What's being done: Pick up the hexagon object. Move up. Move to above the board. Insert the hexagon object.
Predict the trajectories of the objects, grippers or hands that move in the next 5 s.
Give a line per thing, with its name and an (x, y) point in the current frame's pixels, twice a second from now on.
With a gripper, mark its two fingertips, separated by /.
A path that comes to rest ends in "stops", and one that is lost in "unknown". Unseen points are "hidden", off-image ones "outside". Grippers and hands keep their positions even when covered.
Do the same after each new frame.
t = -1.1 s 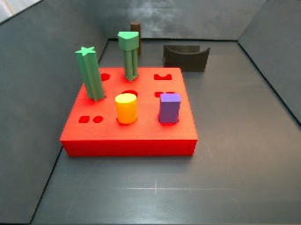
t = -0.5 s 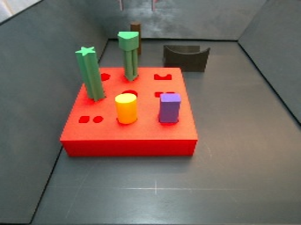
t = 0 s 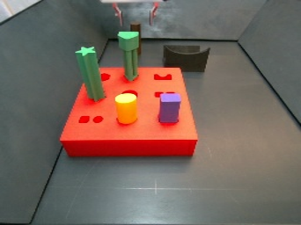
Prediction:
brown hexagon peg: (136, 39) (137, 39) (137, 39) (137, 39) (136, 30) (130, 18) (122, 8) (121, 4) (123, 4) (131, 4) (140, 4)
gripper: (150, 25)/(125, 25) (151, 33)/(126, 34) (144, 33)/(133, 33) (144, 33)/(132, 33) (144, 25)/(132, 26) (140, 11)/(128, 11) outside outside outside outside outside

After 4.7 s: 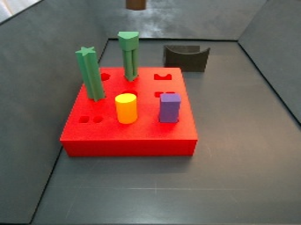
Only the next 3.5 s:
brown hexagon peg: (136, 4) (143, 4) (119, 11) (101, 20) (102, 39) (100, 55) (107, 59) (111, 62)
red board with shaped holes: (130, 112) (130, 112) (130, 112) (130, 112) (130, 112) (131, 112) (135, 112) (137, 112)
green star peg: (91, 74) (91, 74) (91, 74) (91, 74) (91, 74) (92, 74) (96, 73) (99, 72)
green three-prong peg: (129, 55) (129, 55) (129, 55) (129, 55) (129, 55) (130, 55) (136, 55) (139, 55)
purple rectangular peg: (169, 108) (169, 108) (169, 108) (169, 108) (169, 108) (170, 108) (173, 109) (175, 109)
gripper: outside outside outside (113, 6)/(93, 3) (113, 34)/(95, 33) (108, 48)/(91, 47) (114, 53)/(97, 53) (120, 61)/(104, 61)

